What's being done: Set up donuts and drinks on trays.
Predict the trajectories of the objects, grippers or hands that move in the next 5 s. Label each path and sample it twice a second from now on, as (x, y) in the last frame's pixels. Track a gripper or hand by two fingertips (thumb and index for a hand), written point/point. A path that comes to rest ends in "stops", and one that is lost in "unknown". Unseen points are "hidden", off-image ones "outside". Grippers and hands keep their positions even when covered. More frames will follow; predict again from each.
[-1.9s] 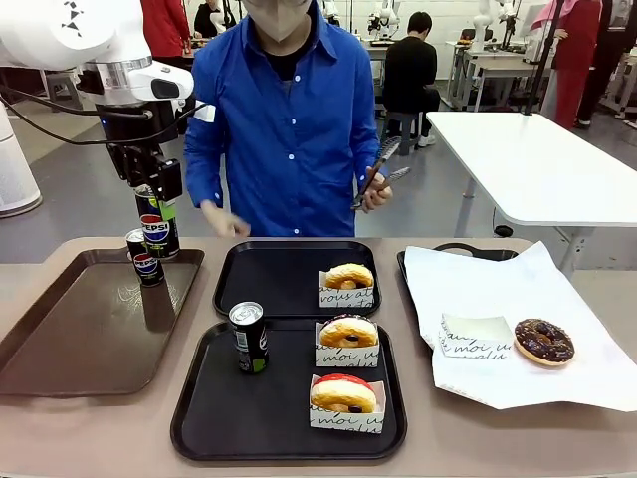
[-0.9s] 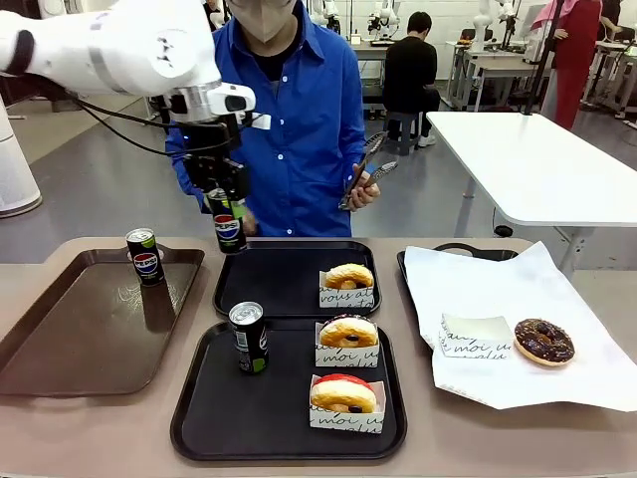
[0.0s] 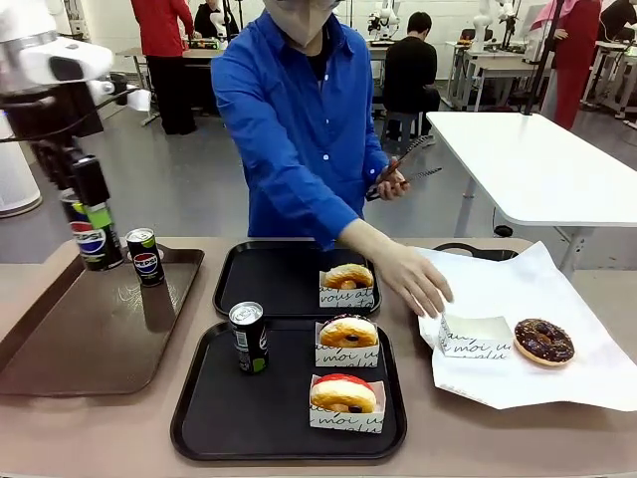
black Pepsi can: (92, 228) (95, 231) (99, 234) (99, 234) (99, 234) (127, 229) (163, 223) (199, 216) (227, 229) (151, 226) (172, 243)
white paper box with lettering: (477, 337) (408, 277) (338, 218) (263, 207) (255, 207) (266, 206) (277, 204) (288, 202) (331, 250) (342, 261) (342, 261)
chocolate sprinkle donut: (543, 342) (543, 342) (543, 342) (543, 342) (543, 343) (470, 299) (378, 244) (286, 189) (327, 239) (344, 254) (344, 254)
metal tongs: (400, 173) (430, 197) (460, 221) (505, 275) (513, 289) (463, 258) (402, 217) (340, 177) (409, 151) (418, 151) (398, 154)
hand on the left: (441, 281)/(452, 301) (377, 246)/(386, 264) (314, 212)/(320, 228) (251, 196)/(245, 214) (246, 195)/(237, 212) (252, 193)/(247, 210) (258, 189)/(258, 206) (265, 186)/(269, 203) (310, 237)/(316, 252) (317, 246)/(318, 263) (242, 233)/(235, 240)
hand on the right: (393, 159)/(390, 178) (427, 181)/(422, 201) (461, 203)/(453, 223) (507, 263)/(492, 273) (514, 284)/(498, 288) (467, 252)/(454, 260) (409, 210)/(400, 225) (350, 168)/(345, 189) (413, 157)/(401, 175) (401, 156)/(405, 170) (376, 162)/(385, 173)
robot's left gripper: (102, 226)/(85, 213) (115, 232)/(97, 220) (107, 231)/(90, 218) (107, 231)/(90, 218) (107, 231)/(90, 218) (120, 229)/(104, 216) (159, 212)/(142, 202) (207, 213)/(190, 204) (235, 226)/(218, 217) (162, 222)/(148, 209) (177, 240)/(163, 228)

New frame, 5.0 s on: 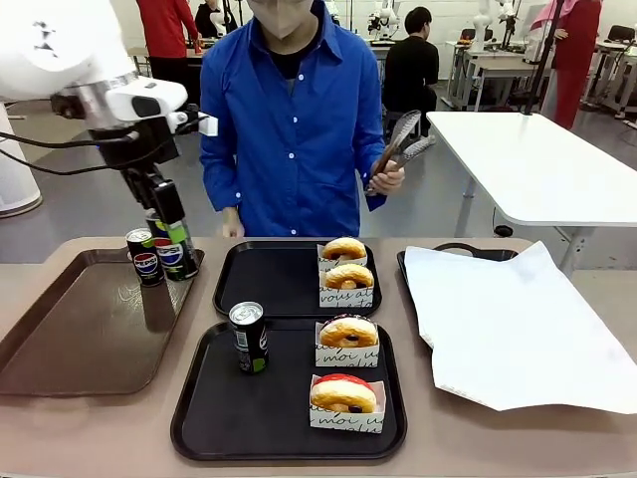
black Pepsi can: (172, 243) (217, 238) (226, 249) (235, 260) stops
metal tongs: (398, 154) (379, 152) (387, 159) (395, 165) (402, 169) stops
hand on the right: (376, 162)/(385, 173) (362, 160)/(370, 171) (369, 165)/(377, 178) (376, 169)/(384, 184) (383, 174)/(389, 190) (385, 176)/(391, 193) (386, 176)/(391, 193) (386, 176)/(391, 193) (385, 174)/(391, 192) stops
robot's left gripper: (177, 240)/(163, 228) (227, 237)/(211, 226) (243, 242)/(228, 230) (251, 264)/(228, 244) (254, 256)/(231, 236) (242, 227)/(209, 211) (212, 232)/(173, 217) (205, 237)/(166, 221) (207, 234)/(167, 219) (117, 223)/(67, 219) (15, 221)/outside

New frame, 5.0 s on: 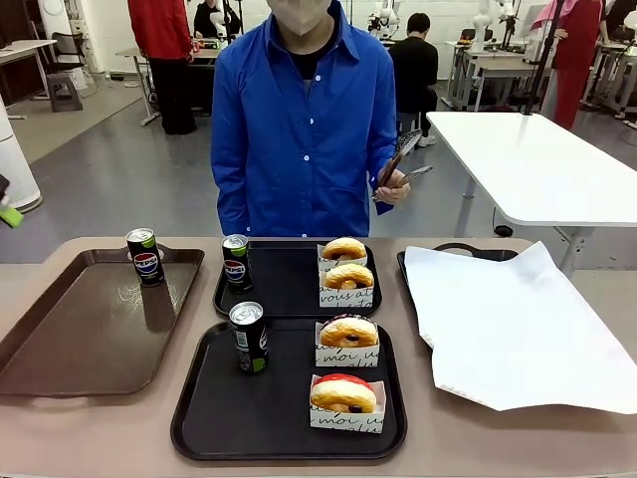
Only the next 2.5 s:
robot's left gripper: (15, 221)/outside (19, 152)/(7, 199) outside outside outside outside

